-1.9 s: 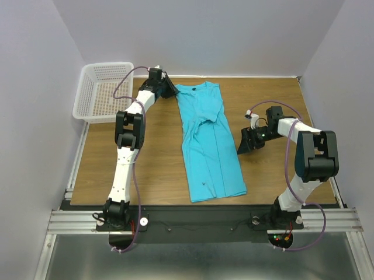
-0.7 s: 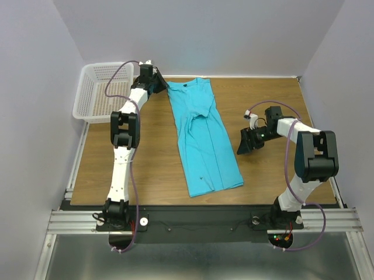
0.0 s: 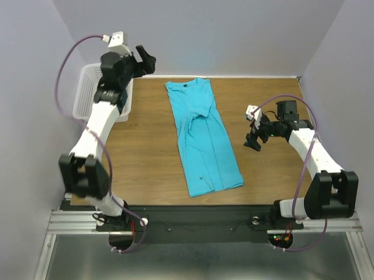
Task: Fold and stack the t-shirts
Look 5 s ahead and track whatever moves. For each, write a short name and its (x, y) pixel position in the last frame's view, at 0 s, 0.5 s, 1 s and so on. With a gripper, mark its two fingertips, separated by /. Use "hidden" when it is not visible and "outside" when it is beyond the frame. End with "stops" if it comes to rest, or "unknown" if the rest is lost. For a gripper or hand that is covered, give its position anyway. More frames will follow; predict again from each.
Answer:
robot's left gripper: (137, 62)/(155, 59) (185, 143)/(198, 155) (191, 176)/(205, 185) (165, 165)/(181, 163) (158, 159)/(175, 155) (157, 158)/(173, 154) (158, 160)/(174, 157) (161, 161)/(177, 157) (167, 150)/(182, 147) (172, 157)/(185, 157) (186, 190)/(199, 192)
robot's right gripper: (243, 144)/(249, 127) (246, 176)/(240, 158) (239, 187)/(232, 173) (219, 192)/(213, 182) (212, 194)/(207, 185) (212, 190)/(210, 186) (212, 187)/(212, 187) (215, 190)/(215, 190) (219, 195)/(219, 195) (223, 190)/(220, 180) (246, 188)/(245, 177)

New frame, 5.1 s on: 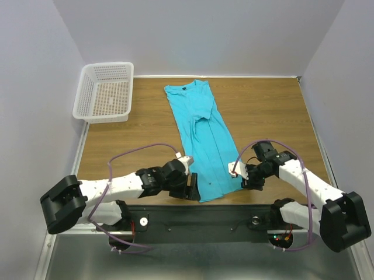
robot's left gripper: (187, 195)/(200, 198) (205, 189)/(215, 200) (198, 190)/(208, 201) (195, 191)/(206, 200) (202, 193)/(213, 204) (196, 195)/(208, 205) (210, 188)/(218, 202) (204, 189)/(207, 205) (202, 193)/(203, 206) (205, 200)/(205, 203) (204, 198)/(204, 199)
robot's right gripper: (247, 189)/(245, 179) (246, 186)/(244, 176) (247, 190)/(243, 181) (246, 187)/(243, 181) (244, 184)/(243, 181) stops

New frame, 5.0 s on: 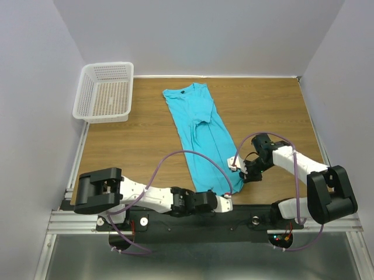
turquoise t-shirt: (204, 142) (203, 136) (201, 130) (200, 125) (199, 123) stops
robot's left gripper: (204, 198)/(204, 198) (202, 181)/(202, 181) (196, 169)/(196, 169) (184, 139)/(184, 139) (180, 127)/(180, 127) (181, 124)/(181, 124) (165, 114)/(178, 121) (166, 115)/(179, 117) (174, 155)/(184, 153) (183, 160)/(190, 158) (189, 158)/(189, 158)
robot's right gripper: (243, 182)/(243, 181) (241, 174)/(241, 174) (238, 157)/(238, 157) (227, 130)/(227, 130) (217, 116)/(217, 116) (217, 115)/(217, 115) (214, 110)/(218, 106) (221, 122)/(226, 118) (230, 142)/(236, 140) (231, 144)/(234, 143) (232, 151)/(232, 151)

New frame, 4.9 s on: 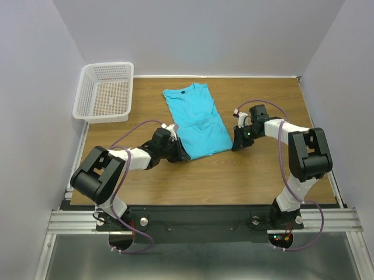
turquoise t-shirt: (198, 121) (199, 129) (200, 136) stops
robot's left gripper: (189, 158)/(190, 158) (186, 166)/(186, 166) (181, 171)/(186, 170) (173, 156)/(184, 159) (185, 148)/(192, 168) (187, 166)/(190, 182) (188, 173)/(189, 182) (190, 171)/(191, 180) (189, 175)/(189, 175) stops
robot's right gripper: (232, 150)/(232, 150) (234, 155)/(234, 155) (236, 163)/(238, 163) (240, 165)/(238, 154) (238, 167)/(233, 155) (236, 164)/(232, 154) (235, 164)/(232, 154) (234, 165)/(231, 155) (234, 172)/(230, 161) (233, 176)/(229, 167) (230, 167)/(230, 167)

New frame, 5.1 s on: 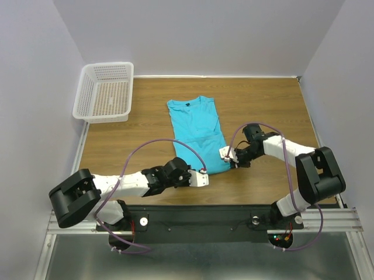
turquoise t-shirt: (199, 137) (196, 130) (197, 123) (196, 121) (196, 119) (195, 118) (194, 117) stops
robot's left gripper: (189, 174)/(189, 174) (185, 164)/(185, 164) (177, 130)/(177, 130) (176, 114)/(176, 114) (175, 105)/(175, 105) (175, 101)/(175, 101) (175, 99)/(175, 99) (176, 100)/(176, 100) (168, 90)/(177, 103) (170, 74)/(181, 81) (177, 112)/(186, 114)
robot's right gripper: (231, 167)/(231, 167) (228, 148)/(228, 148) (219, 118)/(219, 118) (218, 106)/(218, 106) (217, 101)/(217, 101) (216, 99)/(216, 99) (214, 98)/(214, 98) (213, 97)/(213, 97) (211, 95)/(215, 92) (210, 98)/(211, 98) (209, 96)/(214, 94)

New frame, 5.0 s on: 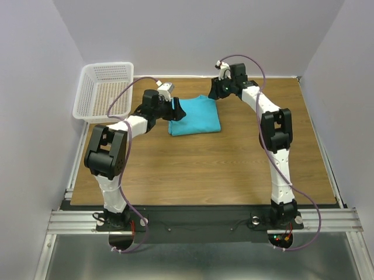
robot's left gripper: (177, 112)/(186, 114) (179, 113)/(188, 114) (180, 123)/(188, 123) (179, 122)/(187, 122) (178, 122)/(187, 122) (177, 102)/(186, 102) (186, 105)/(193, 104) (173, 103)/(178, 99) (171, 98)/(177, 94) (161, 75)/(171, 74) (138, 96)/(154, 97)
robot's right gripper: (209, 96)/(214, 94) (210, 99)/(215, 97) (209, 95)/(209, 95) (208, 91)/(208, 91) (207, 93)/(215, 92) (213, 95)/(214, 94) (203, 122)/(204, 122) (204, 123)/(205, 123) (204, 121)/(207, 121) (212, 108)/(221, 105) (213, 115)/(225, 113)

